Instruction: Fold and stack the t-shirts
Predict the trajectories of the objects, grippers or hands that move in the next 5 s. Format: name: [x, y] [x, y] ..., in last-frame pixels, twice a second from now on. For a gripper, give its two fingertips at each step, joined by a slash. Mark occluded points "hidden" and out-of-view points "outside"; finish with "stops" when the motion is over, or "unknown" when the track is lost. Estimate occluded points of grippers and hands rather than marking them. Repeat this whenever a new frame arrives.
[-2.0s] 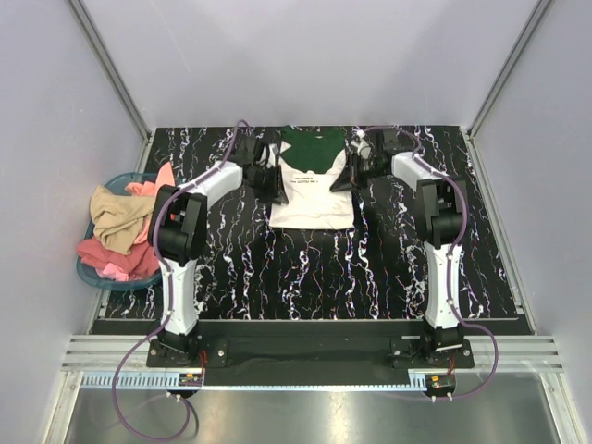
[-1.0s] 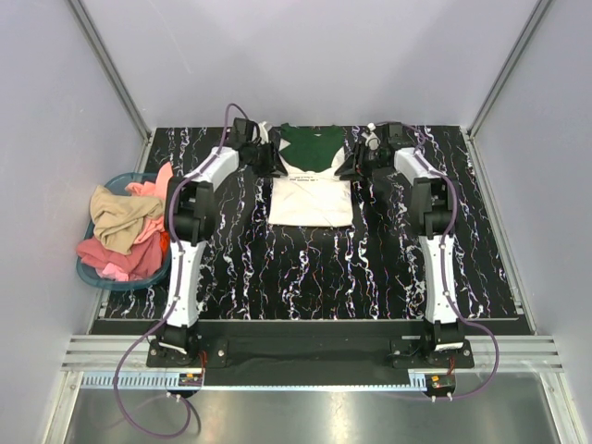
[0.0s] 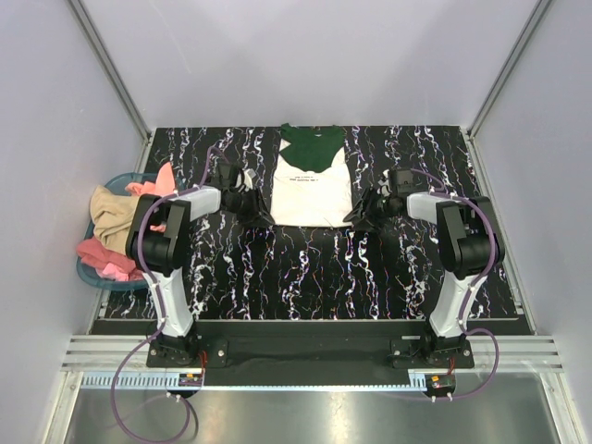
white and green t-shirt: [312, 178] [312, 178] [312, 178] [314, 181] [318, 211] [317, 232] [315, 220] [311, 190] [307, 181] [308, 201] [317, 237]
robot's left gripper: [267, 225]/[274, 222] [270, 222]/[276, 219] [274, 220]/[274, 220] [276, 223]/[276, 223] [282, 250]/[282, 250] [281, 271]/[281, 271] [274, 224]/[274, 224] [273, 175]/[273, 175] [273, 177]/[273, 177] [273, 244]/[273, 244] [281, 281]/[281, 281]
robot's right gripper: [345, 221]/[353, 228] [344, 219]/[349, 223] [343, 219]/[349, 224] [349, 227]/[349, 227] [366, 248]/[366, 248] [374, 259]/[374, 259] [365, 211]/[365, 211] [343, 164]/[343, 164] [348, 169]/[348, 169] [360, 235]/[360, 235] [373, 266]/[373, 266]

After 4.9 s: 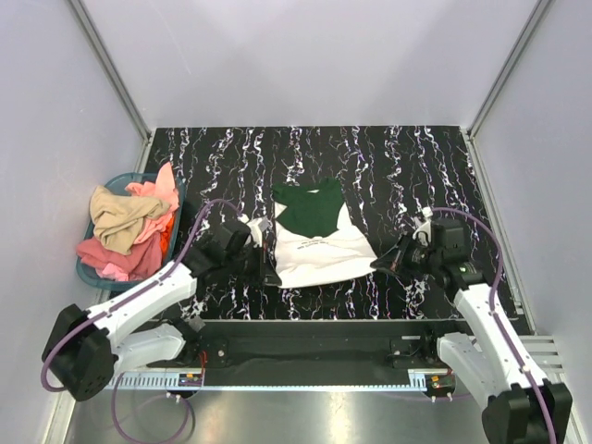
white and green t-shirt: [317, 239] [316, 226] [312, 188] [303, 178] [302, 178] [303, 178] [303, 179] [303, 178] [305, 183] [309, 204] [311, 228]
robot's left gripper: [280, 282]/[280, 282] [283, 246]/[283, 246] [269, 167]/[269, 167] [256, 163]/[260, 160] [258, 177]/[264, 173] [271, 200]/[278, 198] [272, 201]/[274, 201] [271, 197]/[272, 196] [273, 198]/[273, 198] [269, 229]/[269, 229] [259, 246]/[263, 245]
robot's right gripper: [372, 266]/[372, 266] [372, 231]/[372, 231] [342, 151]/[342, 151] [340, 152]/[346, 161] [343, 166]/[350, 173] [338, 189]/[346, 195] [338, 186]/[346, 191] [332, 185]/[341, 188] [333, 193]/[333, 193] [339, 233]/[339, 233] [345, 243]/[355, 247]

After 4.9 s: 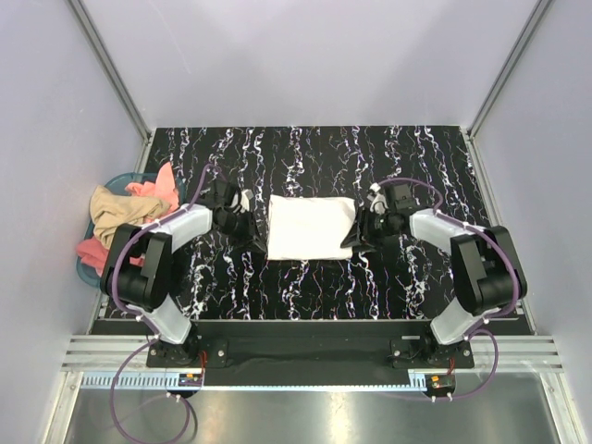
robot's left gripper: [262, 250]/[265, 249] [284, 203]/[286, 202] [281, 200]/[283, 200] [280, 197]/[283, 197] [277, 250]/[280, 249] [279, 222]/[283, 221] [271, 208]/[274, 208] [270, 214]/[275, 213] [271, 239]/[275, 238] [273, 218]/[277, 218] [270, 189]/[274, 188]
robot's right gripper: [342, 246]/[351, 250] [346, 218]/[346, 218] [330, 208]/[331, 208] [335, 199]/[336, 199] [340, 249]/[340, 249] [338, 229]/[339, 229] [341, 226]/[344, 227] [349, 196]/[360, 203] [343, 198]/[348, 202] [338, 187]/[345, 193] [353, 195]/[356, 197]

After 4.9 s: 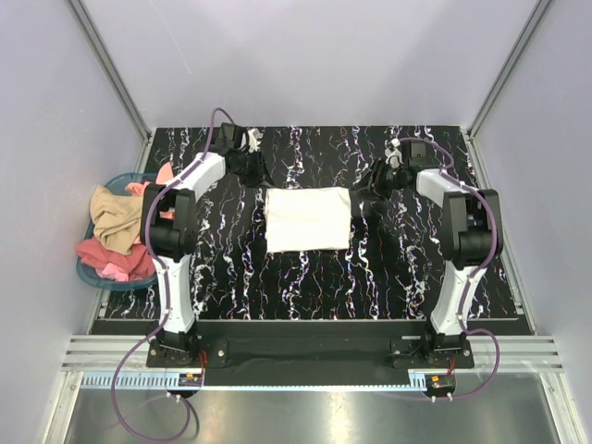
white and green t-shirt: [308, 219] [307, 219] [307, 219] [307, 219] [309, 217] [330, 205] [384, 173] [410, 158] [421, 153] stops
robot's left gripper: [270, 186]/[274, 185] [270, 192]/[273, 191] [268, 190]/[272, 189] [256, 200]/[261, 199] [254, 228]/[259, 228] [255, 228]/[260, 228] [257, 232]/[262, 232] [258, 233]/[263, 233] [259, 234]/[264, 234] [260, 230]/[265, 231] [260, 229]/[265, 230]
robot's right gripper: [352, 192]/[357, 196] [343, 224]/[344, 225] [342, 221]/[350, 228] [340, 210]/[352, 216] [331, 214]/[336, 216] [354, 200]/[354, 200] [413, 172]/[413, 172] [437, 160]/[437, 160] [442, 147]/[455, 148] [442, 135]/[450, 137] [380, 156]/[380, 156]

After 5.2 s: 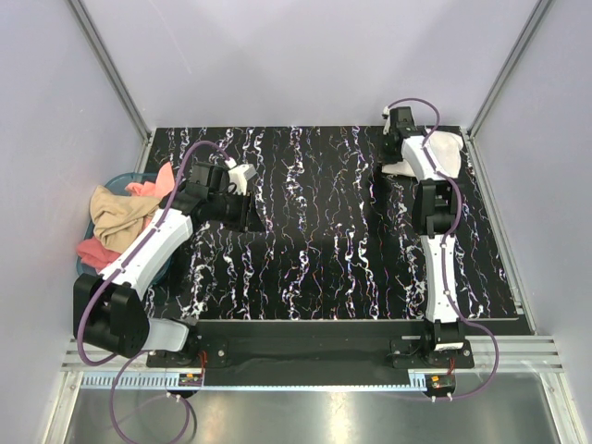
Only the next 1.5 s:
robot's left gripper: [260, 229]/[265, 230] [261, 229]/[265, 230] [261, 228]/[265, 229] [263, 183]/[274, 187]
robot's right gripper: [379, 165]/[379, 165] [388, 171]/[388, 171] [389, 173]/[389, 173] [375, 160]/[399, 170]

